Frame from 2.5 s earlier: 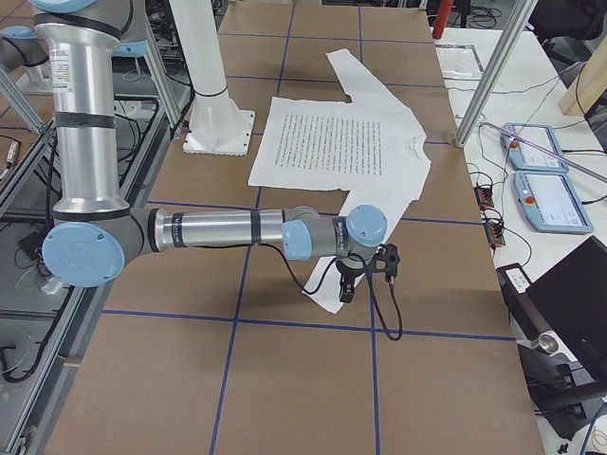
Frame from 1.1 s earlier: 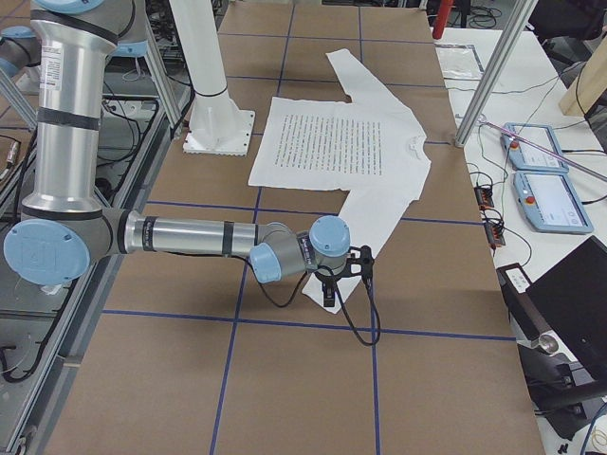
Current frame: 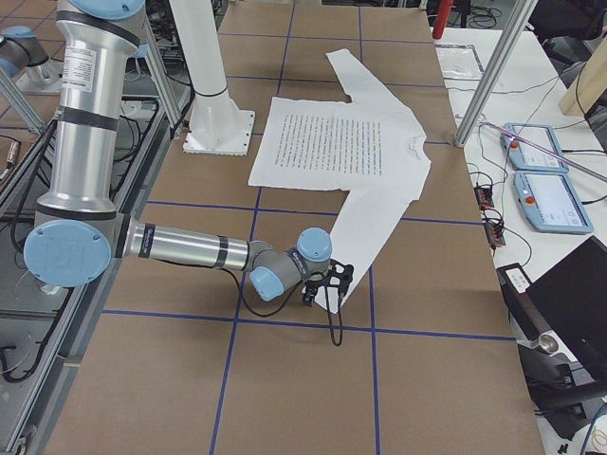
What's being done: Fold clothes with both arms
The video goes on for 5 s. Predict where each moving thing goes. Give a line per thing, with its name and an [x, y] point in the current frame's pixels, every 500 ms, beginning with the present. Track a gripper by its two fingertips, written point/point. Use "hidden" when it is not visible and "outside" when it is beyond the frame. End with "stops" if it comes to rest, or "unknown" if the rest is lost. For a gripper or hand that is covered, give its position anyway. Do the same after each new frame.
white long-sleeved printed shirt: [349, 159] [349, 159] [349, 159] [349, 159] [349, 159] [349, 158] [349, 157] [348, 150] [346, 142] stops
robot's right gripper: [320, 282]/[312, 302] [331, 288]/[324, 307] [332, 293]/[325, 311] [331, 297]/[325, 314] [330, 303]/[328, 307] [331, 294]/[331, 294] [346, 243]/[346, 243] [370, 163]/[369, 163] [372, 102]/[372, 102] [365, 90]/[365, 90] [363, 87]/[363, 87]

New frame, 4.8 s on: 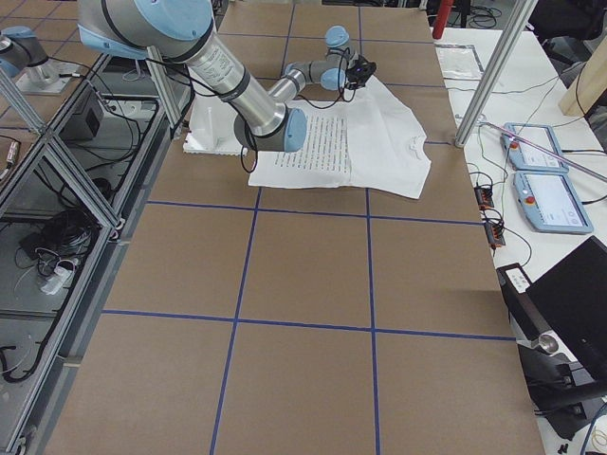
robot's left gripper: outside outside outside/[329, 0] [337, 9]/[336, 14] [339, 31]/[338, 35] [341, 42]/[340, 46] [343, 47]/[342, 51] [343, 49]/[342, 53] [343, 52]/[342, 54] [348, 51]/[348, 51] [359, 61]/[359, 61]
robot's right gripper: [364, 88]/[364, 88] [362, 88]/[362, 88] [366, 80]/[356, 92] [366, 81]/[353, 99] [366, 102]/[353, 122] [366, 111]/[352, 131] [366, 113]/[352, 133] [366, 113]/[352, 133] [366, 113]/[352, 132] [365, 112]/[352, 132] [374, 132]/[360, 154]

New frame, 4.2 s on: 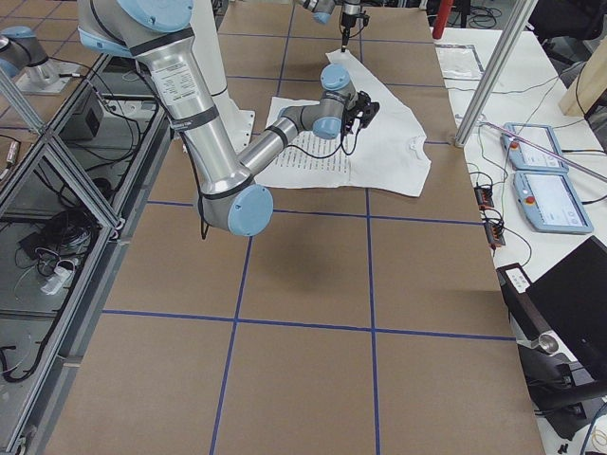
robot's left gripper: [343, 52]/[343, 53] [354, 51]/[354, 51] [358, 76]/[358, 76] [371, 105]/[371, 105] [364, 133]/[364, 133] [357, 151]/[357, 151] [357, 158]/[357, 158] [358, 161]/[358, 161] [347, 162]/[356, 162] [336, 140]/[343, 140] [331, 106]/[336, 105]
robot's right gripper: [366, 113]/[352, 133] [368, 117]/[354, 137] [378, 150]/[365, 174] [375, 178]/[362, 202] [371, 193]/[359, 218] [369, 197]/[356, 222] [368, 199]/[354, 224] [368, 199]/[355, 224] [364, 194]/[351, 219] [339, 170]/[325, 191] [300, 156]/[285, 175]

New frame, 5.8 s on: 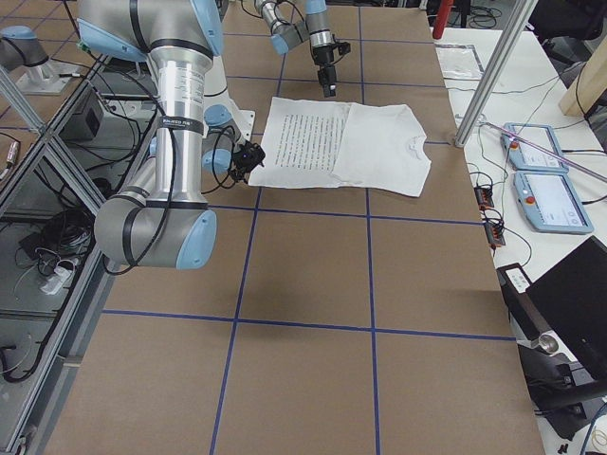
robot's right gripper: [260, 168]/[245, 183] [256, 173]/[242, 187] [254, 176]/[243, 187] [252, 178]/[242, 188] stops

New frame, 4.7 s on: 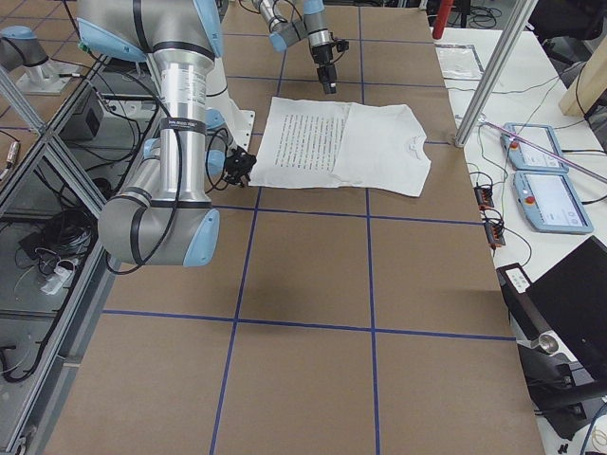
robot's left gripper: [328, 95]/[334, 94] [328, 95]/[334, 94] [329, 95]/[334, 94] [328, 94]/[334, 94] [328, 93]/[334, 93] [328, 90]/[334, 89] [329, 89]/[334, 88] [329, 89]/[334, 88] [328, 89]/[334, 89] [328, 90]/[333, 89] [314, 90]/[318, 91]
robot's right gripper: [249, 181]/[243, 186] [249, 181]/[243, 187] [248, 182]/[244, 185] [248, 179]/[248, 179] [251, 178]/[250, 178] [259, 169]/[248, 179] [259, 175]/[248, 183] [260, 180]/[249, 188] [257, 182]/[252, 186] [253, 182]/[252, 182] [251, 176]/[251, 177]

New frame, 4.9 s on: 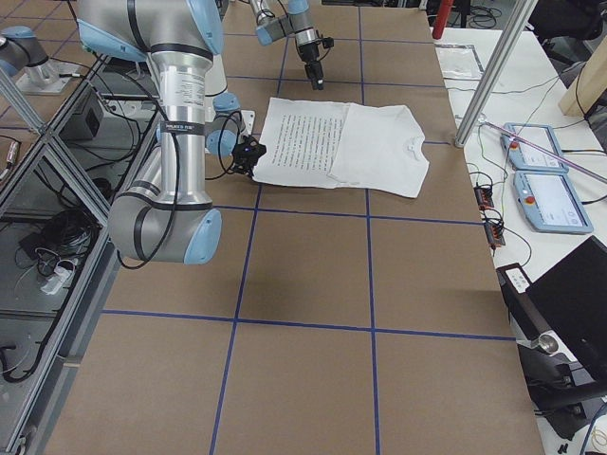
white long-sleeved printed shirt: [340, 147] [340, 147] [340, 147] [340, 147] [340, 147] [340, 146] [341, 145] [345, 144] [350, 143] [356, 144] [362, 144]
robot's left gripper: [317, 90]/[322, 91] [294, 93]/[298, 97] [284, 94]/[288, 99] [275, 96]/[278, 102] [272, 98]/[275, 103] [273, 100]/[274, 100] [265, 89]/[265, 89] [263, 72]/[263, 72] [308, 66]/[308, 66] [359, 69]/[359, 69] [384, 90]/[384, 90]
robot's right gripper: [252, 177]/[251, 177] [250, 174]/[249, 174] [250, 173]/[249, 173] [250, 172]/[250, 173] [251, 171]/[251, 172] [252, 170]/[252, 171] [251, 164]/[251, 165] [260, 150]/[260, 151] [304, 140]/[304, 140] [366, 154]/[365, 155] [392, 174]/[392, 174]

